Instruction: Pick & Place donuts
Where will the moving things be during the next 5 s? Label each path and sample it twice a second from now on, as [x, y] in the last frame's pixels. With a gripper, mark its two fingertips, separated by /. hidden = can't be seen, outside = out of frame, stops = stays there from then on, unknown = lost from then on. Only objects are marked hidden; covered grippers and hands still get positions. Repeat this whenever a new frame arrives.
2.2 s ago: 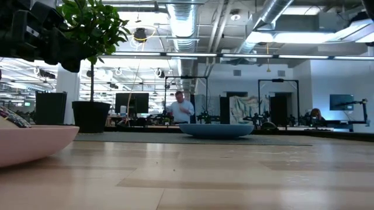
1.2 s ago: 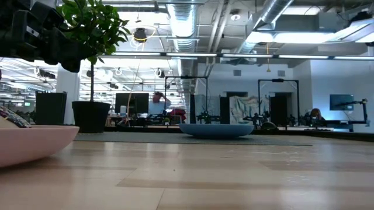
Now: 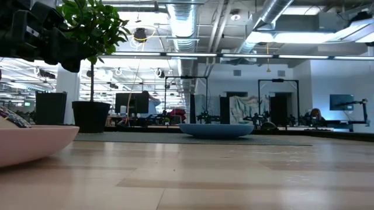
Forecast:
light blue frosted donut with chocolate drizzle: hidden hidden hidden hidden hidden hidden [264, 2] hidden [18, 101] [26, 100] [25, 100]
robot's right gripper: outside outside outside outside outside outside outside outside/[77, 14] [30, 100]/[50, 113] [32, 94]/[66, 118] [75, 31]/[106, 70]

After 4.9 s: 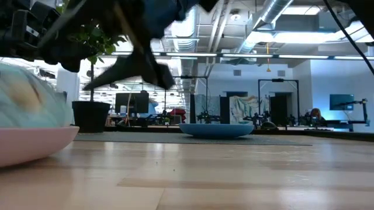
robot's right gripper: [44, 53]/[83, 94] [197, 70]/[199, 79] [259, 91]/[259, 91] [284, 82]/[284, 82] [318, 87]/[318, 87] [311, 78]/[311, 78] stops

